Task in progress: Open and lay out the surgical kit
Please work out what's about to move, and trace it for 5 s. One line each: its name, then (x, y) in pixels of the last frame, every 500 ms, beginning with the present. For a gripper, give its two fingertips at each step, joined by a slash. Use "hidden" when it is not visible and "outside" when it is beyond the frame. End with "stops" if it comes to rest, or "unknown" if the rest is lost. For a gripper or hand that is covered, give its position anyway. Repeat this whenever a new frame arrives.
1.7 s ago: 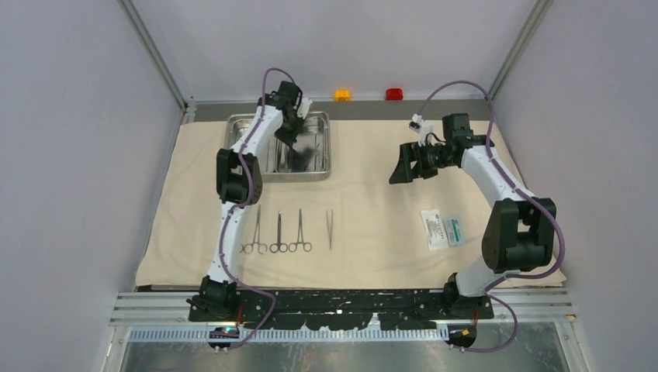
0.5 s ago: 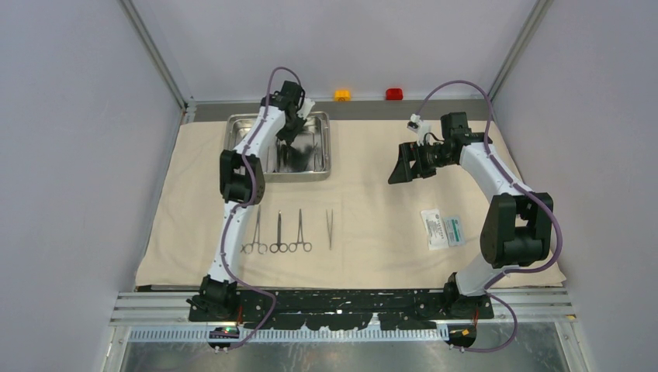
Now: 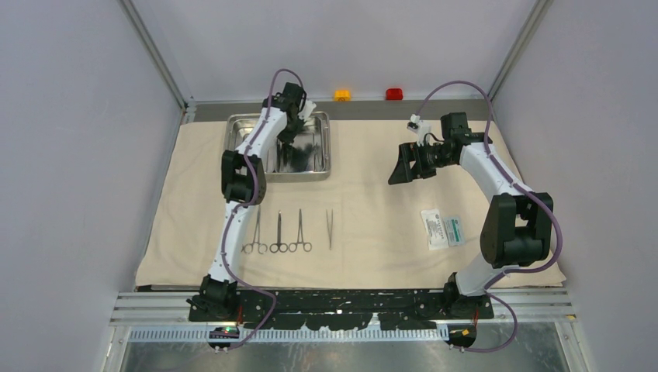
slim metal tweezers: (285, 154) (285, 154) (285, 143) (300, 137) (327, 162) (343, 196) (346, 217) (344, 227) (342, 230) stops
robot's left gripper: (284, 142)/(287, 144) (284, 143)/(285, 143) (288, 132)/(288, 132) (296, 113)/(296, 113) (330, 141)/(330, 141) (348, 183)/(348, 183) (347, 198)/(347, 198) (346, 204)/(346, 204) (344, 206)/(344, 207) stops
robot's right gripper: (390, 182)/(406, 178) (390, 182)/(406, 178) (390, 183)/(406, 179) (390, 182)/(405, 179) (378, 176)/(392, 171) (364, 186)/(375, 180) (367, 190)/(379, 182) stops

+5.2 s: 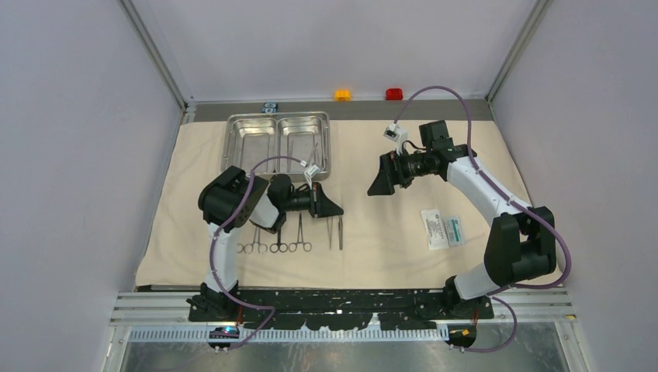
slim metal tweezers: (341, 232) (341, 232) (342, 231) (344, 223) (346, 215) (348, 208) (349, 205) (350, 203) (350, 203) (351, 201) (353, 198)
robot's left gripper: (343, 210)/(343, 210) (342, 209)/(343, 210) (344, 208)/(344, 208) (346, 204)/(346, 204) (348, 192)/(348, 192) (348, 190)/(348, 191) (348, 185)/(348, 186) (349, 183)/(349, 184) (349, 183)/(349, 183) (348, 175)/(348, 177) (343, 171)/(345, 175)
robot's right gripper: (368, 193)/(380, 184) (368, 193)/(380, 185) (368, 193)/(380, 185) (368, 193)/(380, 185) (356, 203)/(365, 195) (347, 217)/(355, 204) (347, 217)/(352, 204) (346, 214)/(350, 206) (348, 212)/(349, 208) stops

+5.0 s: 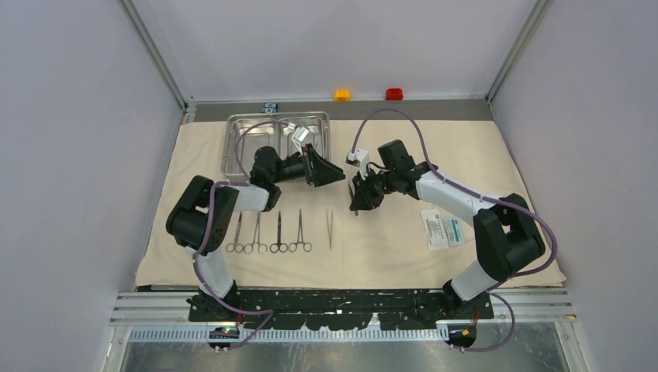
slim metal tweezers: (353, 198) (354, 198) (353, 199) (352, 198) (353, 196) (356, 190) (359, 182) (361, 181) (359, 188) (348, 220) (347, 227)
robot's left gripper: (343, 171)/(345, 175) (351, 184)/(353, 187) (354, 185)/(354, 186) (351, 182)/(351, 183) (351, 182)/(351, 182) (349, 165)/(352, 166) (353, 164)/(358, 164) (358, 169)/(361, 169) (359, 172)/(360, 173) (349, 210)/(350, 210) (348, 218)/(349, 218)
robot's right gripper: (351, 208)/(352, 206) (350, 207)/(352, 205) (350, 209)/(356, 201) (351, 207)/(356, 198) (352, 210)/(353, 208) (358, 196)/(359, 196) (360, 189)/(361, 189) (361, 190)/(362, 190) (359, 193)/(365, 189) (369, 197)/(377, 189) (372, 197)/(380, 190)

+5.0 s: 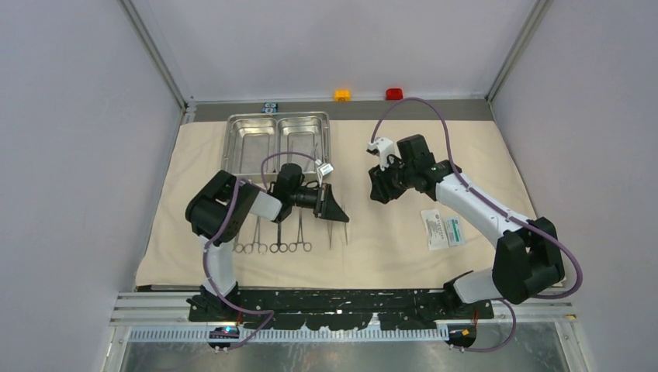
slim metal tweezers: (347, 227) (342, 229) (340, 231) (340, 229) (342, 226) (347, 216) (351, 209) (353, 212) (353, 212) (355, 211) (365, 199)
robot's left gripper: (348, 218)/(348, 218) (345, 220)/(345, 220) (343, 223)/(345, 224) (343, 221)/(345, 221) (343, 221)/(344, 222) (349, 211)/(350, 211) (353, 208)/(353, 209) (355, 212)/(355, 212) (355, 213)/(355, 213) (354, 210)/(355, 212) (351, 189)/(356, 194)
robot's right gripper: (372, 197)/(380, 190) (371, 199)/(379, 192) (370, 201)/(378, 194) (369, 203)/(377, 196) (365, 206)/(371, 200) (357, 204)/(364, 198) (351, 199)/(357, 193) (349, 200)/(352, 196) (350, 200)/(350, 199) (355, 196)/(355, 196) (362, 186)/(362, 186)

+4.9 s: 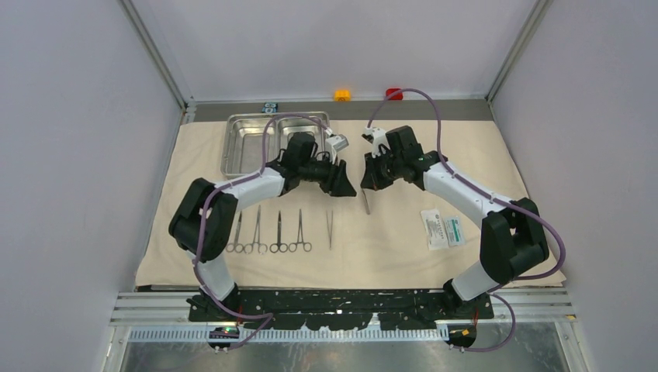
slim metal tweezers: (365, 199) (364, 194) (356, 197) (356, 196) (355, 193) (350, 177) (355, 179) (358, 181) (359, 184) (349, 205) (343, 218)
robot's left gripper: (351, 188)/(356, 193) (354, 192)/(359, 198) (363, 188)/(365, 194) (362, 191)/(362, 192) (363, 180)/(363, 180) (354, 160)/(354, 161) (359, 159)/(359, 159) (362, 164)/(362, 164) (359, 163)/(360, 164) (329, 136)/(337, 145) (309, 144)/(321, 152)
robot's right gripper: (362, 186)/(362, 186) (365, 178)/(365, 178) (358, 180)/(358, 180) (358, 181)/(358, 181) (362, 171)/(370, 168) (362, 173)/(369, 169) (354, 180)/(359, 177) (354, 178)/(356, 176) (355, 178)/(355, 177) (350, 199)/(351, 199) (342, 216)/(343, 216)

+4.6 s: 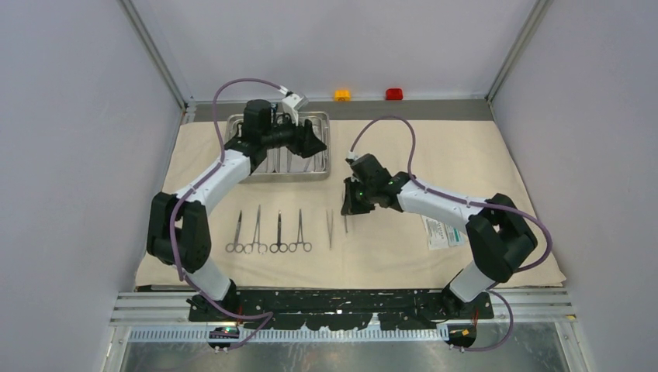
slim metal tweezers: (344, 213) (342, 220) (340, 228) stops
robot's left gripper: (316, 138)/(327, 146) (305, 143)/(317, 151) (295, 152)/(307, 160) (288, 149)/(302, 158) stops
robot's right gripper: (343, 212)/(344, 212) (343, 218)/(344, 218) (339, 231)/(340, 231) (340, 231)/(341, 231) (342, 230)/(342, 230) (341, 231)/(342, 231) (340, 231)/(342, 231) (339, 230)/(342, 231) (339, 230)/(344, 230) (339, 229)/(344, 230) (339, 216)/(346, 216)

